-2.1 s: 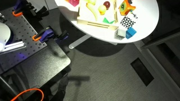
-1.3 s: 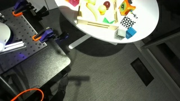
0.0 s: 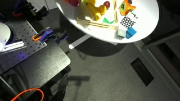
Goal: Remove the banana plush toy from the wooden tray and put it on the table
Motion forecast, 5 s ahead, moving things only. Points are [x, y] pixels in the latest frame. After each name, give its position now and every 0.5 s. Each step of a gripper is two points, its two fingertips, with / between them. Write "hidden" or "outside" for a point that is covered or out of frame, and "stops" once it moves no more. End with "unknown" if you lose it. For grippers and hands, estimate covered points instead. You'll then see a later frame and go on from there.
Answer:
robot gripper: outside outside [92, 0]/[107, 4] [93, 0]/[107, 5] [93, 0]/[107, 5] [92, 1]/[107, 7] [91, 4]/[105, 11] [91, 8]/[105, 14] [91, 11]/[104, 16] [90, 12]/[102, 17] [90, 14]/[100, 17]

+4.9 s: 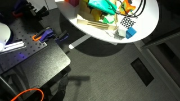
yellow banana plush toy: [95, 12] [96, 12] [95, 8] [93, 4] [92, 0] hidden hidden hidden hidden hidden hidden

